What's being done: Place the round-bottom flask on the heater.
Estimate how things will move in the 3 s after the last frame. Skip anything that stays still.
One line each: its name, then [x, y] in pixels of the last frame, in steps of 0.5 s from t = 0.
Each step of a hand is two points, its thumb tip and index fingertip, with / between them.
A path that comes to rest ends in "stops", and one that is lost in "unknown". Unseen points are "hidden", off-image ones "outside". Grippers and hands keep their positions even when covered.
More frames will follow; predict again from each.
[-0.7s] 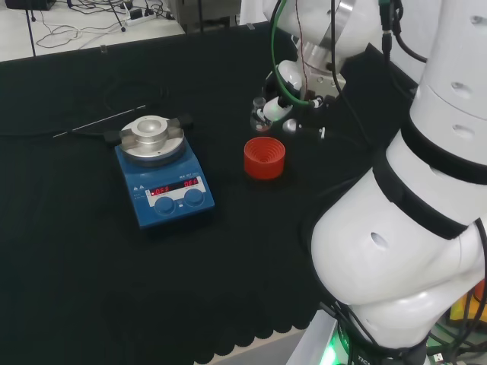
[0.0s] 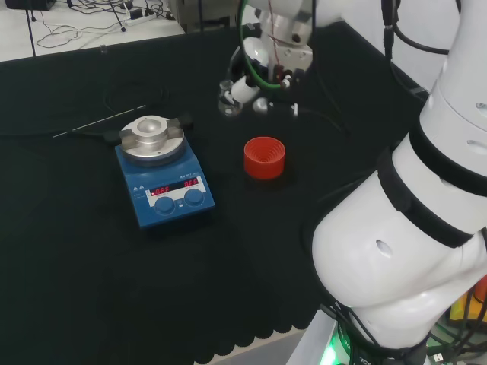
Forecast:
small glass round-bottom flask: [230, 100] [193, 86] [161, 87] [150, 101] [148, 108] [148, 112] [148, 117]
robot hand: [228, 97]/[229, 84] [190, 82]/[193, 70] [158, 82]/[159, 70] [147, 96]/[148, 84] [146, 103]/[146, 90] [146, 108]/[146, 95] [146, 113]/[145, 100]

